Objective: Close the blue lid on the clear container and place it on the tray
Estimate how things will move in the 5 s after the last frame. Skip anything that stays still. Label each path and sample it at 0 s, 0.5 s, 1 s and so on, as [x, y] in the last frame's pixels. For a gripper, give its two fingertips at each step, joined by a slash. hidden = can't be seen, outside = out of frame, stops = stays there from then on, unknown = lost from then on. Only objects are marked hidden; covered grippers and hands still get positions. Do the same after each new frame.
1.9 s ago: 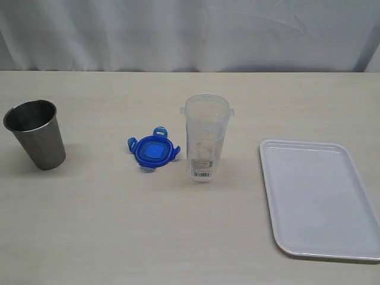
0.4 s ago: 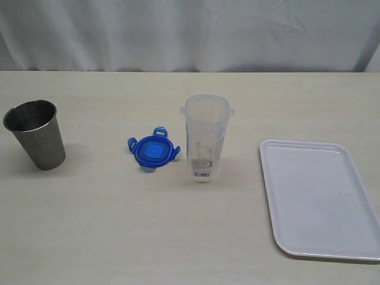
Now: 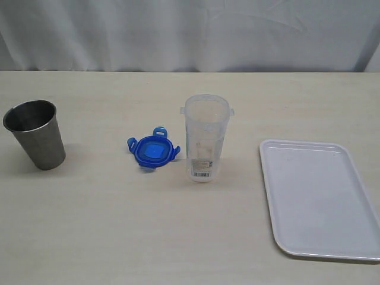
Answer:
steel cup: [36, 134] [36, 134] [36, 134] [36, 134] [36, 134] [36, 134] [36, 134] [37, 133] [38, 132] [40, 131] [52, 120]
robot's left gripper: outside outside outside outside/[33, 132] [6, 129]/[62, 136] [9, 131]/[63, 136] [18, 128]/[70, 133] [22, 126]/[72, 131] [22, 126]/[72, 130] [29, 128]/[68, 130] [42, 125]/[79, 129]

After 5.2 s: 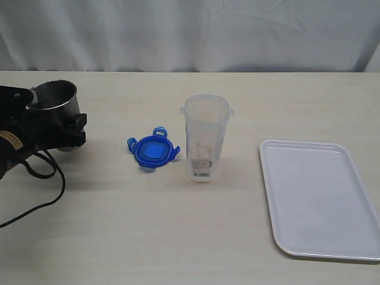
steel cup: [58, 115] [94, 97] [129, 79] [154, 74] [168, 75] [169, 74] [170, 72] [174, 74] [178, 77] [178, 79] [178, 80]
robot's left gripper: [50, 110]/[86, 117] [81, 88]/[113, 97] [121, 71]/[151, 86] [152, 63]/[181, 82] [164, 68]/[191, 92] [161, 60]/[187, 88] [164, 58]/[186, 92] [168, 57]/[186, 94] [176, 58]/[191, 98] [174, 60]/[186, 101] [174, 60]/[185, 101]

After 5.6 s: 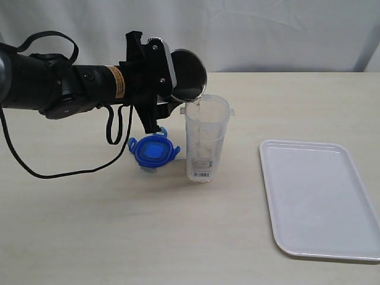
steel cup: [177, 82] [177, 81] [177, 81] [177, 81] [177, 81] [175, 77] [167, 71] [143, 70] [119, 70] [108, 70] [115, 72]
robot's left gripper: [174, 59]/[182, 101] [174, 58]/[182, 100] [175, 58]/[182, 100] [175, 58]/[181, 100] [175, 58]/[181, 100] [171, 55]/[181, 96] [159, 51]/[183, 84] [91, 48]/[125, 56] [90, 47]/[120, 54] [103, 69]/[131, 74] [109, 68]/[135, 76]

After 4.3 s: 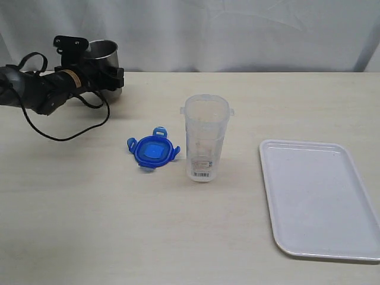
steel cup: [104, 69] [113, 72] [115, 72] [121, 73] stops
robot's left gripper: [97, 64]/[125, 69] [108, 68]/[135, 74] [109, 68]/[135, 76] [116, 69]/[142, 78] [118, 70]/[151, 80] [117, 70]/[151, 80] [117, 71]/[150, 80] [115, 72]/[149, 80] [117, 73]/[151, 81] stops

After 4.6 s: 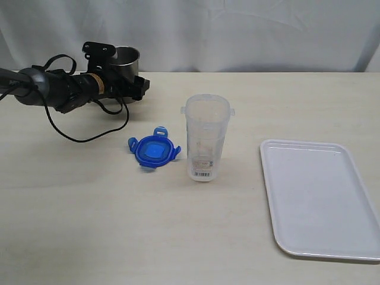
steel cup: [123, 74] [124, 74] [123, 74] [119, 74] [115, 73] stops
robot's left gripper: [117, 75]/[151, 83] [117, 75]/[151, 83] [115, 78]/[149, 86] [99, 71]/[136, 80] [97, 85]/[133, 96] [58, 89]/[102, 93] [54, 140]/[99, 152] [72, 121]/[115, 129] [86, 119]/[117, 121] [100, 134]/[116, 135] [121, 134]/[143, 136]

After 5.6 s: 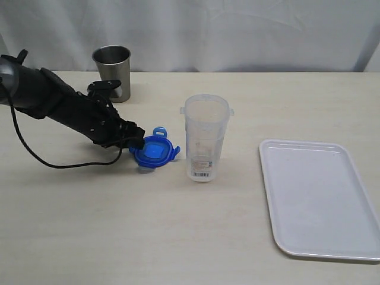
blue lid: [154, 150] [154, 150] [154, 150] [153, 152] [153, 153] [151, 153] [150, 128] [148, 102] [176, 77] [199, 69] [218, 77]
robot's left gripper: [126, 141]/[146, 144] [127, 139]/[142, 142] [128, 141]/[143, 143] [129, 141]/[143, 143] [135, 143]/[139, 143] [134, 141]/[138, 141] [134, 99]/[138, 99] [140, 82]/[144, 84] [169, 61]/[173, 64] [190, 46]/[193, 51] [211, 49]/[213, 55]

